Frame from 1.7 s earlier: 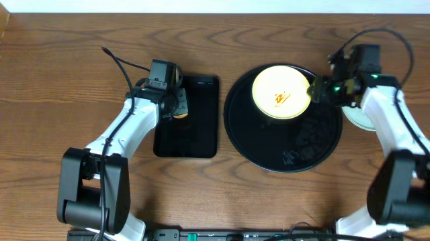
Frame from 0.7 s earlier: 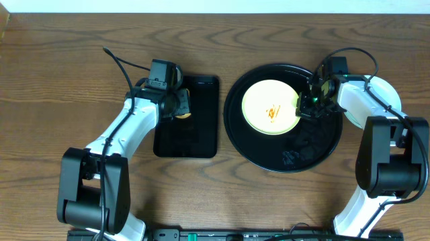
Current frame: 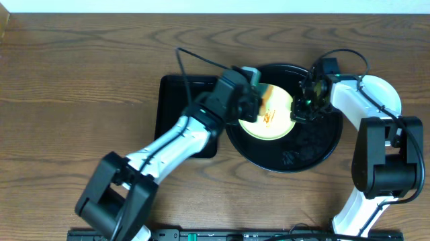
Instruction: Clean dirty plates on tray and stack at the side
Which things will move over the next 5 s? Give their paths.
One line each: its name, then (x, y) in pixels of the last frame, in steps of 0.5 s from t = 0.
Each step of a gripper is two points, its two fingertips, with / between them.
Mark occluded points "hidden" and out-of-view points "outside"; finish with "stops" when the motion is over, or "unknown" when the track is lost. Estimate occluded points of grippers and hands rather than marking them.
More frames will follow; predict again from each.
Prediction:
yellow plate: (267, 112) (263, 115) (259, 117) (257, 119) stops
green and yellow sponge: (263, 99) (257, 102) (251, 106) (248, 109) (251, 112) (251, 112) (254, 113) (253, 114) (222, 97) (191, 105) (194, 110)
robot's left gripper: (259, 99)/(261, 99) (268, 114)/(269, 114) (261, 126)/(262, 126) (245, 113)/(246, 113) (261, 129)/(263, 130) (241, 112)/(243, 112) (266, 116)/(267, 117) (242, 118)/(244, 119) (218, 101)/(219, 101) (187, 104)/(189, 104) (192, 113)/(193, 114)
robot's right gripper: (293, 120)/(293, 120) (285, 125)/(285, 125) (283, 126)/(283, 126) stops

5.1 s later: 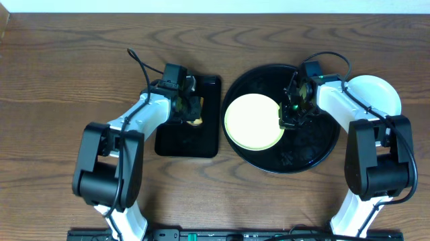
yellow plate: (255, 122) (255, 122) (255, 122) (270, 109) (286, 97) (290, 89) (292, 87) (355, 84) (385, 90) (372, 102) (372, 102)
robot's left gripper: (193, 113)/(194, 113) (189, 112)/(190, 112) (184, 114)/(194, 114) (176, 107)/(194, 108) (176, 107)/(194, 108) (176, 107)/(195, 107) (176, 107)/(195, 107) (176, 107)/(195, 107) (176, 107)/(195, 107) (171, 106)/(193, 106) (139, 137)/(164, 132)
robot's right gripper: (282, 127)/(282, 127) (282, 127)/(282, 127) (282, 125)/(282, 125) (282, 114)/(282, 114) (317, 85)/(317, 85) (313, 75)/(313, 75) (327, 73)/(327, 73) (393, 94)/(393, 94) (414, 107)/(415, 107) (367, 91)/(380, 100) (304, 112)/(335, 118)

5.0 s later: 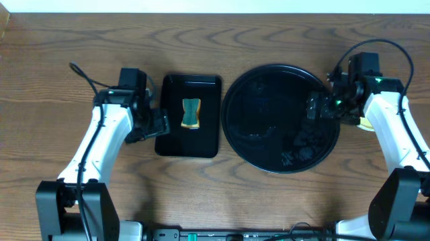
robot's left gripper: (139, 137)/(164, 132) (129, 135)/(156, 132) (123, 137)/(152, 135) (123, 137)/(152, 135) (123, 137)/(152, 135) (123, 137)/(152, 135) (123, 137)/(152, 135) (123, 137)/(152, 135) (124, 141)/(153, 139) (123, 145)/(152, 144) (121, 139)/(149, 137)
robot's right gripper: (304, 112)/(335, 118) (314, 121)/(348, 125) (328, 136)/(367, 139) (324, 153)/(363, 156) (326, 126)/(367, 124) (317, 136)/(353, 137) stops

